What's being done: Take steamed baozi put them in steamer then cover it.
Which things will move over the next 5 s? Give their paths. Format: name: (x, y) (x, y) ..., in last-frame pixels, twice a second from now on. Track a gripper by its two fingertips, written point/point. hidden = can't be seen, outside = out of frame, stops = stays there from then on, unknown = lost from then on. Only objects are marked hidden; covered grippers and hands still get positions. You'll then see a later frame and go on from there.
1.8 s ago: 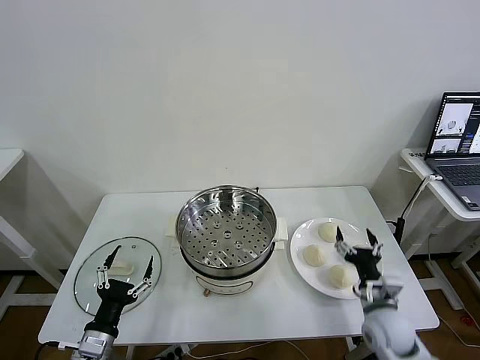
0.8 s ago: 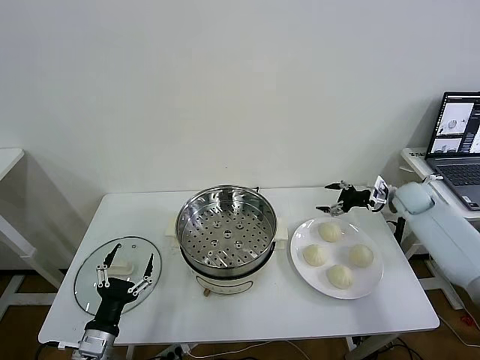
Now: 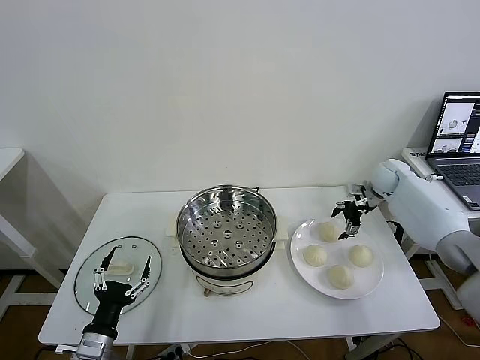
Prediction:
white baozi: (330, 232) (329, 232) (328, 224) (301, 196) (260, 188) (236, 197) (232, 204) (228, 210) stops
robot's left gripper: (114, 247)/(150, 256) (112, 247)/(148, 256) (111, 247)/(147, 256) (111, 244)/(147, 253) (110, 243)/(147, 252) (107, 243)/(144, 252) (106, 242)/(144, 251) (105, 242)/(142, 250) (107, 242)/(144, 250) (108, 244)/(145, 252) (108, 246)/(144, 254)
robot's right gripper: (335, 218)/(342, 240) (329, 221)/(337, 242) (329, 218)/(336, 235) (288, 181)/(302, 198) (238, 184)/(260, 193) (223, 201)/(245, 206) (219, 210)/(242, 213) (218, 205)/(245, 210) (277, 188)/(299, 206) (316, 225)/(329, 248) (313, 241)/(324, 264)

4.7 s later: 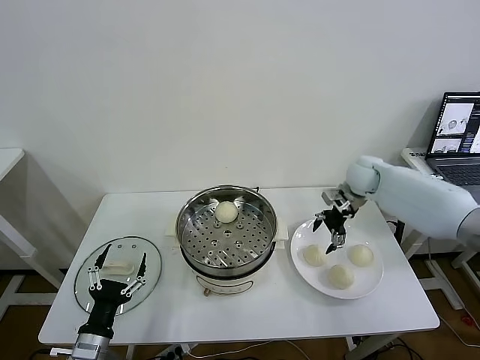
white baozi: (315, 255) (315, 255) (312, 247) (301, 211) (257, 205) (220, 218) (206, 228) (201, 234) stops
robot's right gripper: (317, 233)/(328, 257) (313, 244)/(322, 266) (314, 242)/(322, 259) (298, 200)/(308, 218) (247, 196)/(259, 214) (211, 212)/(222, 230) (198, 221)/(207, 239) (196, 220)/(209, 243) (239, 199)/(254, 223) (327, 218)/(343, 243) (340, 253)/(354, 279)

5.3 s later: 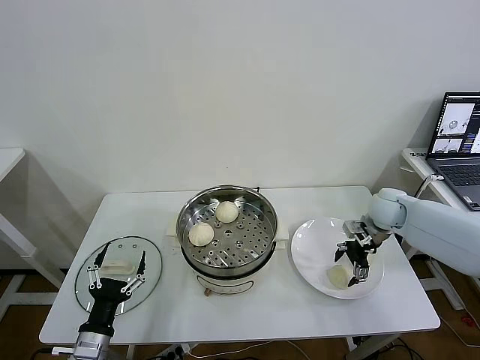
white baozi: (341, 276) (340, 274) (325, 232) (263, 205) (242, 233) (231, 252) stops
robot's right gripper: (339, 262)/(352, 287) (338, 264)/(348, 285) (318, 218)/(331, 236) (252, 202)/(275, 213) (226, 240)/(251, 239) (220, 256)/(247, 251) (221, 234)/(252, 234) (304, 191)/(324, 213) (358, 220)/(370, 244) (364, 240)/(372, 264) (361, 245)/(367, 265)

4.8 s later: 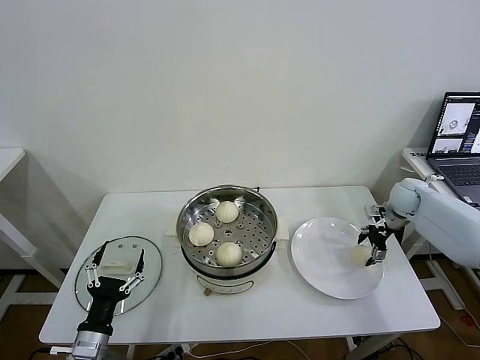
white baozi: (361, 255) (358, 242) (324, 216) (288, 208) (264, 217) (249, 224) (250, 226) stops
robot's left gripper: (106, 241)/(143, 249) (105, 240)/(143, 248) (109, 237)/(146, 246) (107, 237)/(145, 245) (105, 237)/(143, 245) (104, 238)/(142, 246) (103, 238)/(141, 246) (102, 237)/(140, 245) (99, 229)/(137, 238) (91, 228)/(125, 240) (96, 249)/(116, 264)
robot's right gripper: (362, 243)/(370, 266) (360, 240)/(367, 259) (327, 202)/(336, 221) (269, 197)/(281, 215) (249, 209)/(260, 227) (247, 216)/(258, 234) (246, 216)/(261, 237) (240, 207)/(255, 231) (236, 137)/(232, 168) (310, 128)/(284, 145) (348, 183)/(319, 188)

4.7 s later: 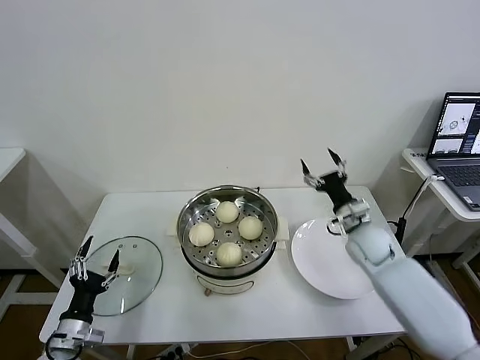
glass lid with white handle: (118, 276) (118, 276) (118, 276) (118, 276) (118, 276) (118, 276) (118, 276) (106, 265) (99, 218) (168, 215) (217, 216)
robot's left gripper: (91, 234)/(120, 248) (99, 256)/(114, 271) (103, 258)/(114, 273) (106, 250)/(115, 265) (107, 245)/(116, 260) (110, 244)/(118, 257) (113, 250)/(116, 254) (101, 242)/(102, 244) (81, 194)/(83, 196) (155, 175)/(158, 177) (210, 184)/(211, 187)
robot's right gripper: (332, 150)/(304, 160) (349, 196)/(321, 199) (350, 216)/(322, 217) (350, 220)/(322, 221) (349, 222)/(321, 223) (347, 222)/(319, 222) (346, 219)/(318, 220) (346, 218)/(318, 219) (350, 219)/(322, 219) (353, 220)/(324, 220) (353, 222)/(325, 221)

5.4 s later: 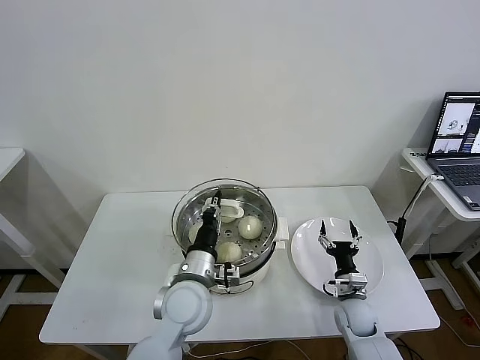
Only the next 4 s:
robot's left gripper: (219, 189)/(219, 192) (223, 192)/(223, 195) (223, 193)/(224, 195) (224, 194)/(224, 197) (223, 195)/(223, 198) (222, 197)/(222, 201) (220, 193)/(222, 208) (202, 193)/(212, 217) (133, 191)/(164, 208)

